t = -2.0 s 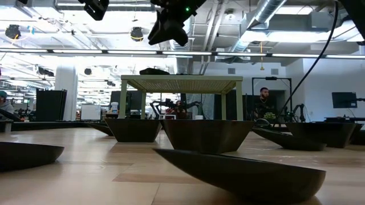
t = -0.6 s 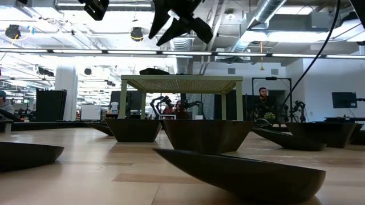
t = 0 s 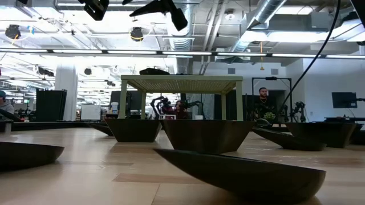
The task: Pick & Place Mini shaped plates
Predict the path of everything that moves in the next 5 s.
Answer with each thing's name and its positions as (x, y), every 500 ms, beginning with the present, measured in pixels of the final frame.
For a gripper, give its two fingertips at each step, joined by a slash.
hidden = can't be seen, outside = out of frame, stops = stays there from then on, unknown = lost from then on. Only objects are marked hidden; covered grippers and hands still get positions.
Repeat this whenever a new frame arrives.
black square mini bowl: (321, 134) (321, 134) (321, 134) (321, 134) (321, 134) (321, 134) (321, 134) (321, 134) (314, 126) (242, 69) (189, 36)
robot's right gripper: (130, 14)/(124, 3) (129, 13)/(127, 8) (148, 29)/(151, 27) (215, 12)/(215, 13) (311, 79)/(312, 77) (321, 64)/(322, 64) (309, 85)/(313, 88) (314, 132)/(321, 130) (321, 129)/(322, 129) (232, 33)/(232, 34) (189, 42)/(189, 42)

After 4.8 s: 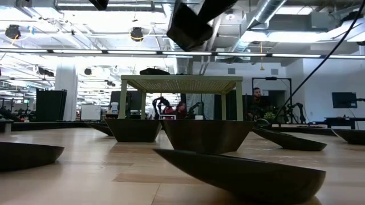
black square mini bowl: (189, 28) (189, 48) (188, 69) (188, 73) stops
black square mini bowl: (206, 136) (206, 136) (206, 136) (206, 136) (206, 136) (205, 135) (200, 135) (198, 134) (191, 112) (184, 47) (190, 57)
robot's right gripper: (195, 26)/(195, 26) (190, 67)/(190, 67) (190, 72)/(191, 71) (182, 31)/(184, 33) (227, 52)/(219, 60) (230, 120)/(222, 117) (226, 118)/(219, 117) (231, 135)/(222, 130) (213, 135)/(212, 134) (190, 33)/(190, 33) (193, 57)/(193, 57)

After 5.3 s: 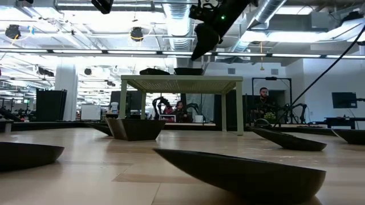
black square mini bowl: (135, 129) (135, 129) (133, 127) (132, 126) (151, 85) (186, 27) (189, 57) (185, 70) stops
robot's left gripper: outside outside (140, 52)/(133, 46) (123, 128)/(110, 132) (135, 91)/(135, 91) (189, 19)/(189, 19) (191, 55)/(191, 55) (187, 59)/(189, 60) (185, 8)/(184, 5) outside outside
robot's right gripper: (190, 59)/(192, 59) (194, 11)/(194, 12) (239, 9)/(236, 13) (232, 44)/(231, 46) (232, 44)/(231, 46) (230, 46)/(230, 47) (231, 47)/(230, 48) (234, 52)/(233, 53) (233, 52)/(233, 53) (228, 42)/(226, 41) (226, 43)/(225, 43)

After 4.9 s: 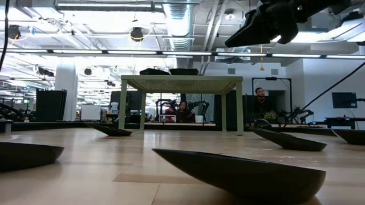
black square mini bowl: hidden hidden hidden hidden hidden hidden hidden hidden (179, 49) (183, 58) (184, 59)
robot's left gripper: outside outside outside outside outside outside outside (55, 75)/(55, 75) (181, 43)/(181, 43) (189, 50)/(189, 50) (188, 52)/(188, 52)
robot's right gripper: (226, 43)/(225, 43) (226, 43)/(225, 43) (226, 43)/(225, 42) (226, 43)/(225, 42) (226, 43)/(225, 42) (226, 43)/(225, 43) (226, 43)/(225, 43) (226, 44)/(225, 43) (235, 60)/(234, 60) (233, 57)/(233, 58) (233, 56)/(233, 58)

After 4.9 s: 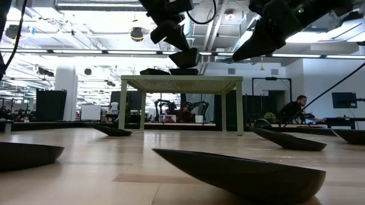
black square mini bowl: (185, 59) (182, 63) (182, 63) (184, 72) stops
robot's left gripper: (188, 51)/(188, 51) (186, 53)/(185, 54) (191, 48)/(190, 50) (196, 51)/(196, 54) (210, 30)/(209, 30) outside outside outside outside outside outside
robot's right gripper: (233, 56)/(233, 58) (233, 56)/(233, 57) (233, 56)/(233, 57) (233, 56)/(232, 57) (227, 52)/(228, 53) (265, 30)/(263, 35) outside outside outside outside outside

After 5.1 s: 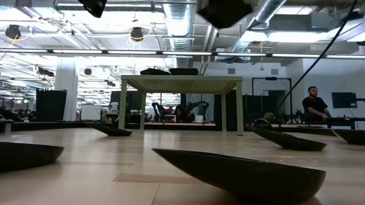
black square mini bowl: (224, 11) (189, 47) (185, 64) (184, 71) stops
black curved mini dish: (355, 137) (355, 137) (355, 137) (355, 137) (355, 137) (355, 137) (355, 137) (352, 137) (305, 99) (257, 75) (209, 50)
robot's left gripper: outside outside outside outside (116, 1)/outside outside (119, 1)/outside (120, 0)/outside outside (134, 1)/outside (160, 18)/(150, 12)
robot's right gripper: (218, 0)/(218, 0) (182, 47)/(182, 47) (180, 59)/(181, 59) (179, 50)/(181, 47) (249, 13)/(247, 16) outside/(362, 86) outside outside (313, 96)/(313, 96) (197, 16)/(197, 16) (187, 36)/(187, 36)

